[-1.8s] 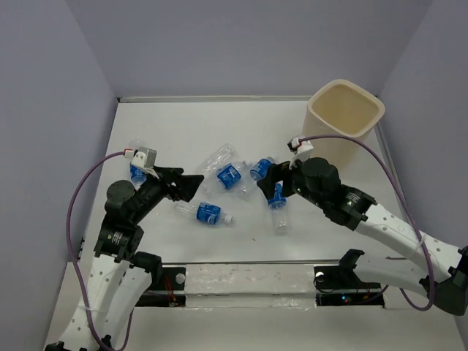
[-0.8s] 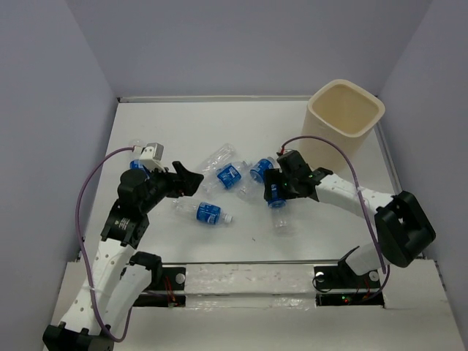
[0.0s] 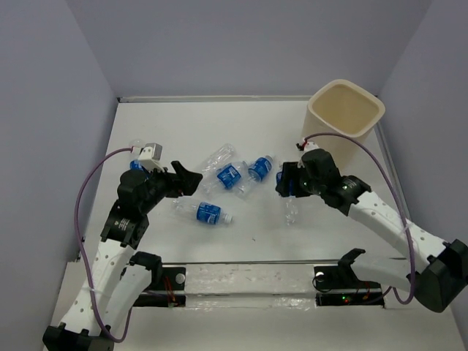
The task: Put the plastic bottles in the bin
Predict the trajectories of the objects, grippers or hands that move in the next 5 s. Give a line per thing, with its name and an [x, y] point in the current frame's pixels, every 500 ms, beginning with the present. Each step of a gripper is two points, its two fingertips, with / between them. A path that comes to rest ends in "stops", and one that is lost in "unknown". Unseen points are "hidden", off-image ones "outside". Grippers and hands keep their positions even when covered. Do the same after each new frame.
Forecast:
blue-labeled plastic bottle: [287, 194] [332, 122] hidden hidden [336, 123] [343, 127] [347, 130] [350, 132] [350, 132] hidden hidden
blue-labeled plastic bottle: [255, 175] [256, 175] [257, 175] [257, 175] [257, 175] hidden hidden [281, 183] [301, 144] hidden hidden
robot's left gripper: [181, 175]/[201, 175] [182, 175]/[202, 176] [200, 176]/[216, 178] [240, 175]/[259, 182] [252, 175]/[270, 185] [249, 181]/[265, 190] [253, 190]/[267, 197] [271, 194]/[284, 204] [260, 184]/[281, 196] [212, 188]/[235, 189] [178, 193]/[202, 187]
robot's right gripper: [277, 187]/[293, 185] [330, 70]/[350, 77] [346, 79]/[375, 87] [347, 67]/[375, 75] [295, 144]/[314, 145] [293, 162]/[312, 162] [290, 171]/[308, 174] [277, 174]/[292, 176] [286, 140]/[299, 141] [349, 70]/[371, 79] [342, 88]/[371, 97]

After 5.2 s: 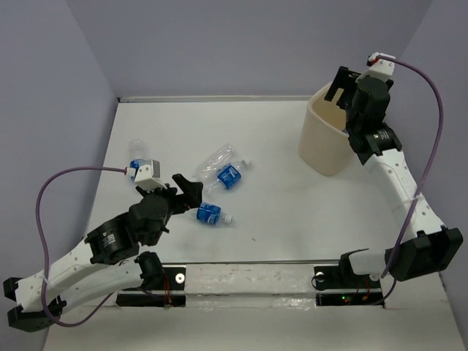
blue-labeled plastic bottle: [203, 212] [203, 212] [203, 212] [234, 184] [287, 136] [340, 89] [362, 89] [344, 125] hidden [344, 129] [344, 129]
robot's left gripper: [177, 187]/[201, 183] [165, 173]/[190, 167] [146, 171]/[169, 162] [149, 171]/[172, 163] [154, 167]/[178, 161] [203, 172]/[229, 172] [205, 176]/[229, 176] [212, 180]/[236, 185] [209, 179]/[233, 185] [211, 177]/[234, 183] [220, 183]/[240, 190]
robot's right gripper: [332, 82]/[360, 89] [206, 199]/[218, 182] [182, 217]/[190, 196] [182, 218]/[187, 204] [192, 175]/[205, 162] [333, 63]/[353, 66] [362, 66]/[379, 71] [355, 65]/[382, 70] [277, 136]/[294, 132] [275, 152]/[292, 149] [270, 158]/[287, 158]

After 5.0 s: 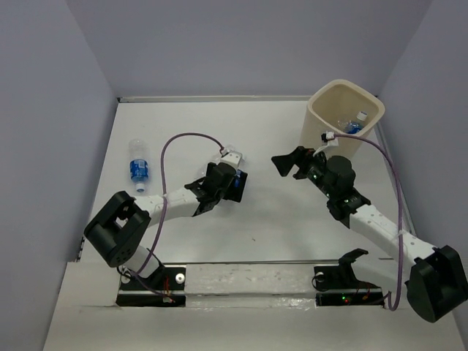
clear plastic bottle with white cap: [229, 180] [236, 183] [251, 186] [254, 182] [269, 161] [303, 114] hidden [342, 121] stops
unlabeled clear plastic bottle: [215, 165] [210, 165] [209, 165] [209, 165] [209, 165] [209, 165] [209, 165] [209, 165] [208, 164] [215, 169] [236, 164]
blue bottle label: [232, 178] [240, 180] [254, 183] [256, 182] [254, 186] [246, 196] [244, 199] stops
robot's left gripper: [219, 182]/[240, 189] [229, 189]/[242, 193] [241, 190]/[254, 196] [245, 191]/[258, 197] [237, 182]/[257, 191] [219, 165]/[242, 173] [202, 174]/[226, 172] [189, 182]/[212, 176] [198, 173]/[215, 170] [211, 179]/[221, 179] [227, 181]/[238, 184]
robot's right gripper: [271, 158]/[288, 157] [263, 165]/[280, 167] [256, 164]/[271, 167] [259, 160]/[265, 161] [262, 139]/[269, 140] [292, 93]/[301, 94] [373, 61]/[388, 68] [345, 82]/[371, 91] [261, 123]/[283, 120] [236, 151]/[254, 150] [230, 154]/[237, 154]

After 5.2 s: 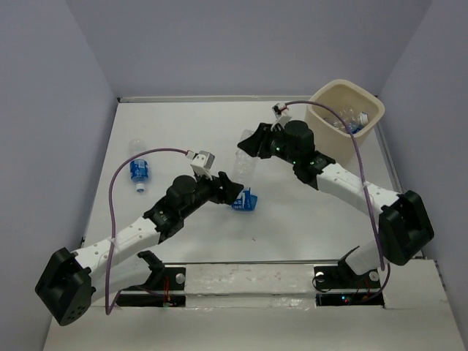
unlabeled clear plastic bottle: [244, 162] [350, 91] hidden hidden hidden hidden [339, 113] stops
blue-labeled plastic bottle: [138, 165] [138, 165] hidden hidden hidden [138, 165] [139, 164] [169, 155] [209, 155] [229, 170] [266, 141]
robot's left gripper: [225, 179]/[242, 184] [213, 183]/[231, 185] [192, 185]/[212, 180] [155, 159]/[178, 146] [134, 175]/[157, 162] [125, 184]/[147, 173] [130, 167]/[151, 159] [144, 161]/[160, 155] [210, 167]/[224, 168] [228, 174]/[240, 177] [225, 170]/[241, 176]
robot's right gripper: [240, 142]/[248, 141] [372, 51]/[388, 58] [355, 73]/[371, 78] [331, 92]/[353, 99] [340, 85]/[367, 95] [316, 98]/[336, 98] [233, 152]/[249, 139] [230, 149]/[249, 138] [223, 148]/[241, 140] [222, 151]/[240, 148] [239, 134]/[251, 133]

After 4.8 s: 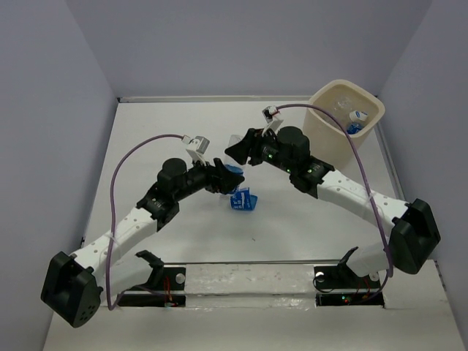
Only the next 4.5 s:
clear plastic bottle with white cap: [344, 121] [344, 121] [344, 121] [344, 121] [342, 121] [345, 130] hidden [346, 135] stops
unlabeled clear plastic bottle: [339, 113] [339, 113] [339, 113] [339, 113] [336, 112] [341, 122] hidden [344, 117] stops
blue-labeled plastic bottle: [232, 169] [331, 87] [380, 77] [370, 85] [360, 90] [344, 108] [335, 125] stops
robot's left gripper: [228, 172]/[244, 177] [206, 162]/[224, 171] [190, 173]/[212, 182] [190, 173]/[212, 182] [191, 173]/[213, 181] [191, 172]/[212, 180] [191, 173]/[213, 180] [187, 171]/[210, 177] [186, 170]/[209, 175] [170, 168]/[193, 171]
robot's right gripper: [227, 148]/[238, 146] [340, 55]/[356, 61] [416, 42]/[435, 53] [374, 62]/[391, 69] [367, 75]/[380, 84] [351, 87]/[365, 95] [333, 104]/[355, 115] [353, 67]/[377, 80] [261, 154]/[277, 151] [277, 176]/[296, 167]

